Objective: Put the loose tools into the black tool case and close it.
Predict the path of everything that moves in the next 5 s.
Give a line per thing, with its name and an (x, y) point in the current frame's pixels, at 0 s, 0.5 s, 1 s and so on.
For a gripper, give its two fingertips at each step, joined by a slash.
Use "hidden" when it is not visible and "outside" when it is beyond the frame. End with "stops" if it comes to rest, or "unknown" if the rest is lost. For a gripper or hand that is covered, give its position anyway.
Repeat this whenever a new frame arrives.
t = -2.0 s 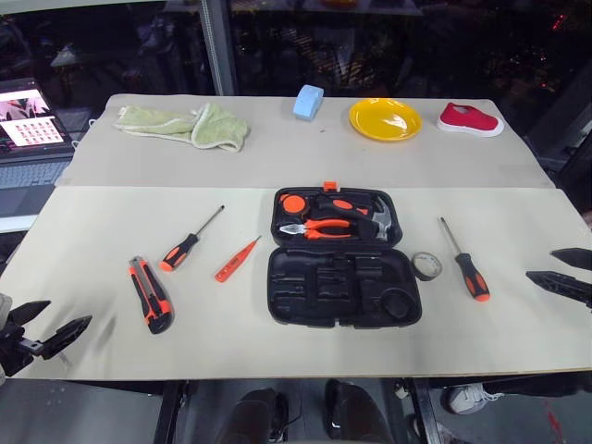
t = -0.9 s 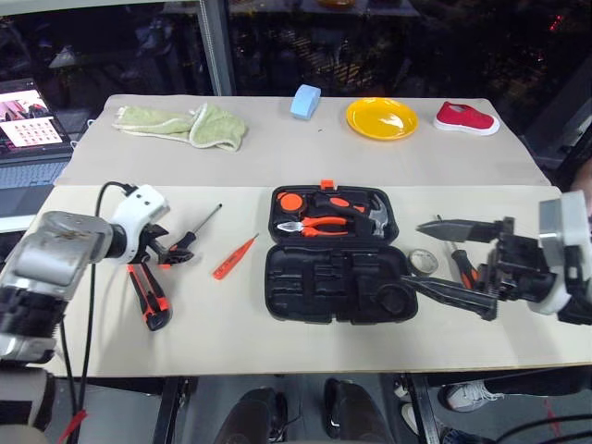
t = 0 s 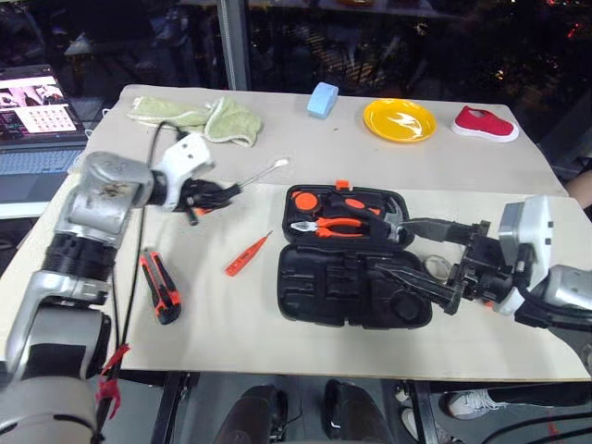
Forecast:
black and orange screwdriver: (236, 189) (326, 219) (329, 253) (330, 254) (331, 255) (331, 255) (334, 256) (336, 256) (330, 255) stops
black and orange screwdriver: (477, 266) (473, 263) (472, 263) (472, 263) (473, 263) (474, 264) (476, 265) (477, 265) (468, 261) (460, 258) (464, 260)
left gripper: (225, 191)/(231, 202) (313, 215)/(311, 229) (312, 248)/(308, 259) (317, 249)/(314, 258) (323, 250)/(320, 257) (329, 252)/(327, 256) (336, 254)/(333, 258) (337, 245)/(333, 253) (315, 205)/(312, 233) (308, 206)/(301, 252) (310, 210)/(303, 258)
right gripper: (399, 224)/(374, 265) (458, 214)/(421, 249) (490, 238)/(447, 267) (492, 238)/(449, 266) (493, 240)/(449, 266) (493, 241)/(449, 266) (490, 238)/(445, 264) (492, 242)/(447, 267) (523, 271)/(477, 284) (556, 282)/(515, 289) (485, 284)/(462, 289)

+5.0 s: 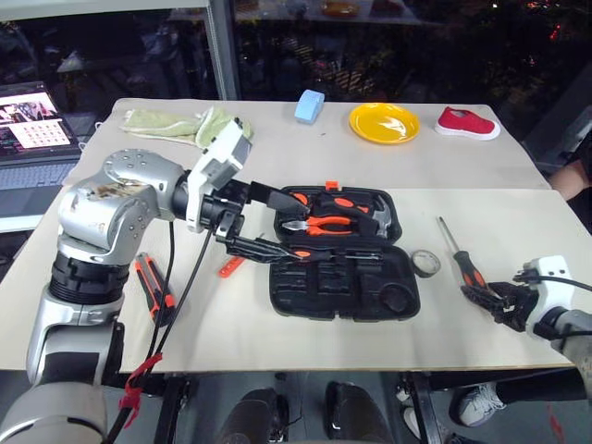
black and orange screwdriver: (464, 260) (469, 250) (358, 251) (362, 263) (361, 266) (360, 266) (361, 266) (358, 266) (352, 266) (354, 266) (362, 268)
left gripper: (310, 210)/(303, 258) (307, 202)/(302, 251) (295, 202)/(292, 250) (297, 200)/(296, 248) (300, 199)/(298, 247) (304, 197)/(301, 244) (303, 199)/(299, 246) (302, 200)/(299, 247) (304, 202)/(301, 247) (228, 232)/(239, 273) (194, 242)/(213, 271)
right gripper: (485, 284)/(462, 289) (495, 277)/(476, 280) (394, 251)/(390, 269) (394, 254)/(393, 271) (391, 254)/(392, 274) (387, 234)/(383, 262) (366, 251)/(364, 259) (354, 262)/(353, 265) (347, 261)/(346, 265) (363, 218)/(357, 246) (362, 223)/(345, 264)

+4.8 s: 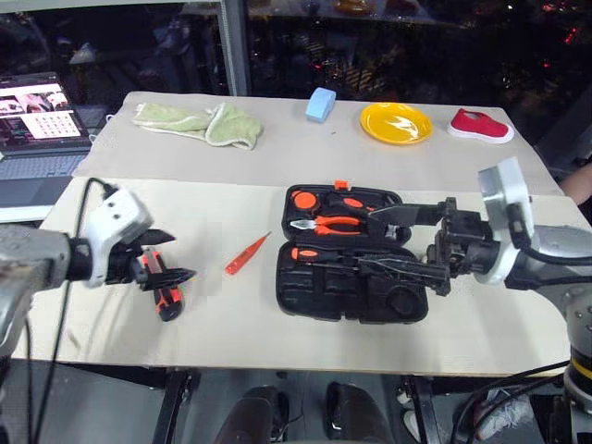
orange voltage tester pen: (247, 254) (237, 256) (240, 251) (266, 255) (298, 262) (324, 269) stops
black and orange utility knife: (163, 284) (151, 291) (154, 289) (156, 287) (158, 286) (160, 285) stops
left gripper: (176, 238)/(197, 273) (220, 248)/(237, 269) (227, 247)/(235, 260) (254, 252)/(258, 262) (285, 257)/(287, 268) (310, 263)/(310, 273) (311, 267)/(311, 278) (311, 264)/(309, 282) (321, 253)/(316, 273) (337, 249)/(334, 255) (333, 256)/(330, 262)
right gripper: (367, 215)/(353, 259) (354, 237)/(333, 272) (343, 238)/(321, 279) (363, 247)/(340, 287) (391, 257)/(367, 296) (414, 264)/(388, 302) (417, 261)/(388, 297) stops

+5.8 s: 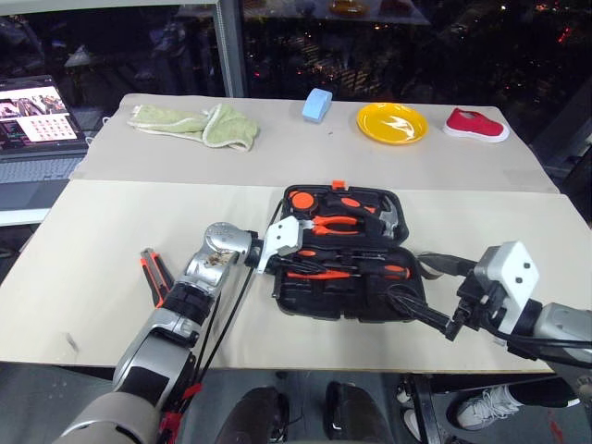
left gripper: (327, 268)/(325, 272) (317, 267)/(315, 270) (304, 265)/(302, 268) (305, 266)/(303, 270) (325, 274)/(323, 277) (319, 271)/(317, 275) (312, 269)/(310, 273) (302, 265)/(301, 269) (328, 266)/(327, 270) (325, 268)/(323, 272) (316, 268)/(313, 272)

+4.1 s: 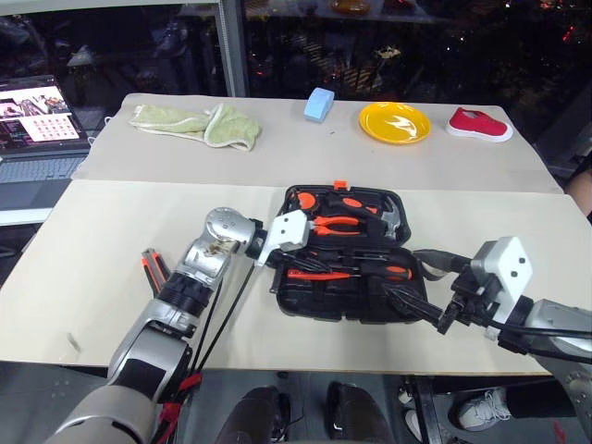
black and orange screwdriver: (335, 256) (335, 256) (334, 256) (335, 256) (336, 256) (331, 255) (326, 256) stops
black and orange screwdriver: (366, 270) (366, 270) (366, 270) (366, 270) (367, 270) (362, 269) (357, 269) stops
orange voltage tester pen: (323, 275) (322, 275) (321, 275) (321, 275) (321, 275) (317, 275) (312, 276) stops
black and orange utility knife: (163, 286) (162, 286) (162, 286) (163, 285) (163, 285) (157, 288) (153, 291) (149, 293) (150, 290) (153, 288) (166, 275)
left gripper: (333, 268)/(331, 272) (323, 268)/(321, 272) (314, 268)/(311, 272) (309, 269)/(306, 273) (321, 272)/(319, 276) (316, 268)/(314, 271) (249, 271)/(250, 276) (167, 277)/(171, 284) (146, 277)/(157, 291) (150, 276)/(162, 288) (168, 267)/(178, 276)
right gripper: (412, 253)/(382, 286) (412, 253)/(382, 285) (412, 253)/(383, 283) (413, 252)/(383, 282) (416, 254)/(384, 283) (409, 247)/(380, 276) (371, 241)/(350, 277) (326, 237)/(314, 280) (326, 237)/(309, 277) (329, 238)/(310, 274) (337, 244)/(318, 281)

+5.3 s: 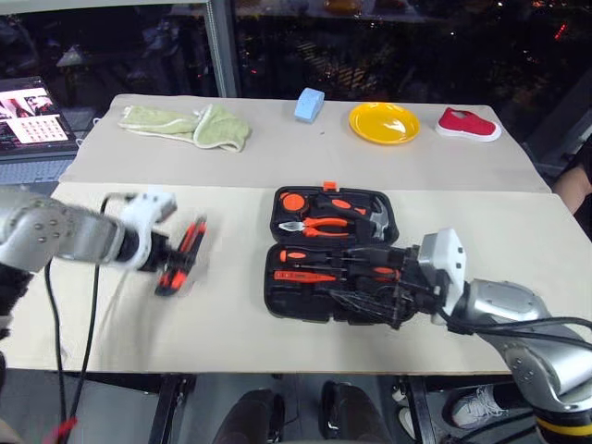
black and orange screwdriver: (324, 257) (336, 256) stops
black and orange screwdriver: (354, 269) (366, 271) (365, 271) (366, 271) (367, 271) (367, 272) (366, 272) (366, 273) (367, 273) (364, 272) (362, 271)
orange voltage tester pen: (310, 277) (321, 276) (320, 276) (321, 276) (321, 276) (322, 276) (321, 276) (322, 277) (322, 277) (319, 276) (317, 275)
black and orange utility knife: (182, 256) (290, 241) (337, 283) (337, 299) (336, 302) (336, 302) (336, 302) (336, 302) (336, 302) (333, 301) (330, 299)
left gripper: (183, 254)/(192, 264) (285, 229)/(279, 252) (326, 270)/(321, 292) (329, 276)/(324, 309) (330, 270)/(325, 300) (326, 283)/(323, 288) (318, 295)/(315, 299) (316, 302)/(314, 305) (348, 304)/(345, 308) (334, 271)/(331, 290) (319, 227)/(316, 265)
right gripper: (344, 252)/(328, 292) (388, 269)/(369, 313) (401, 285)/(375, 323) (401, 277)/(372, 314) (402, 274)/(371, 310) (405, 271)/(374, 306) (406, 270)/(375, 304) (406, 271)/(375, 304) (410, 275)/(378, 308) (462, 272)/(429, 304) (526, 269)/(489, 298)

